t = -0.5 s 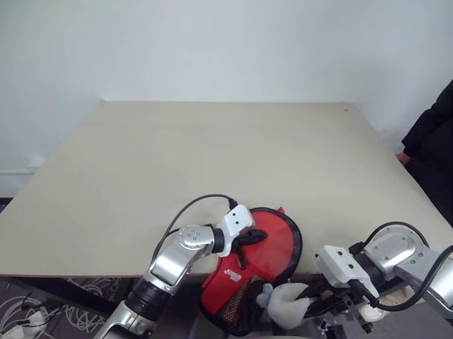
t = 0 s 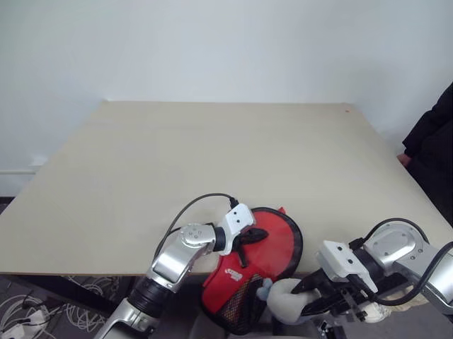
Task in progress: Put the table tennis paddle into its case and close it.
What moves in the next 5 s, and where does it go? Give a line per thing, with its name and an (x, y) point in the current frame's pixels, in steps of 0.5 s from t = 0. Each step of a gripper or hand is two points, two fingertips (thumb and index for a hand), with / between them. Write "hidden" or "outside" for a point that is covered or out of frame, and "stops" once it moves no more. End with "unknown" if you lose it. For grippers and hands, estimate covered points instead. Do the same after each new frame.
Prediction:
red and black paddle case: (251, 268) (249, 265) (246, 263) (244, 261) (243, 262) (239, 248) (231, 221) (226, 225) stops
white and blue plush keychain: (287, 300) (279, 298) (272, 297) (275, 290) (270, 285) (271, 281) (276, 269) (272, 266) (270, 266) (269, 264) (266, 261)
left gripper: (268, 232)/(268, 235) (264, 230)/(264, 233) (260, 228)/(260, 231) (258, 227)/(258, 230) (251, 212)/(251, 215) (248, 206)/(248, 209) (248, 208)/(248, 211) (246, 210)/(246, 212) (237, 212)/(237, 214) (235, 211)/(235, 213) (230, 210)/(230, 213)
right gripper: (290, 292)/(300, 314) (295, 249)/(294, 270) (300, 205)/(287, 225) (288, 217)/(277, 236) (280, 222)/(277, 226) (267, 205)/(266, 208) (246, 178)/(245, 181) (240, 179)/(238, 184) (243, 174)/(237, 187) (265, 173)/(255, 191) (289, 183)/(277, 206)
hand on the left: (404, 165)/(406, 169) (396, 162)/(399, 166) (388, 159)/(391, 162) (385, 157)/(388, 161) (383, 155)/(386, 158) (381, 153)/(384, 156) (378, 151)/(381, 155) (373, 150)/(375, 153) (371, 150)/(374, 153) (367, 148)/(370, 152) (358, 147)/(361, 150)

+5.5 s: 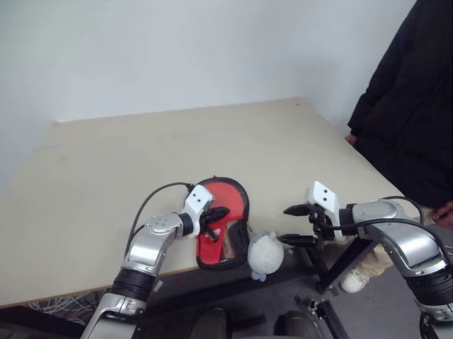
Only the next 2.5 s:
white and blue plush keychain: (265, 255) (268, 263) (273, 273) (277, 286) (273, 285) (246, 282)
right gripper: (283, 212)/(277, 239) (270, 229)/(268, 258) (275, 246)/(274, 269) (281, 266)/(281, 280) (281, 258)/(283, 272) (273, 200)/(274, 232)
hand on the left: (351, 144)/(354, 148) (360, 146)/(363, 150) (361, 146)/(364, 150) (361, 146)/(364, 150) (361, 146)/(363, 149) (358, 143)/(361, 147)
hand on the right: (433, 218)/(439, 225) (444, 225)/(450, 234) (444, 225)/(450, 233) (444, 225)/(450, 234) (442, 224)/(448, 232) (438, 221)/(444, 229)

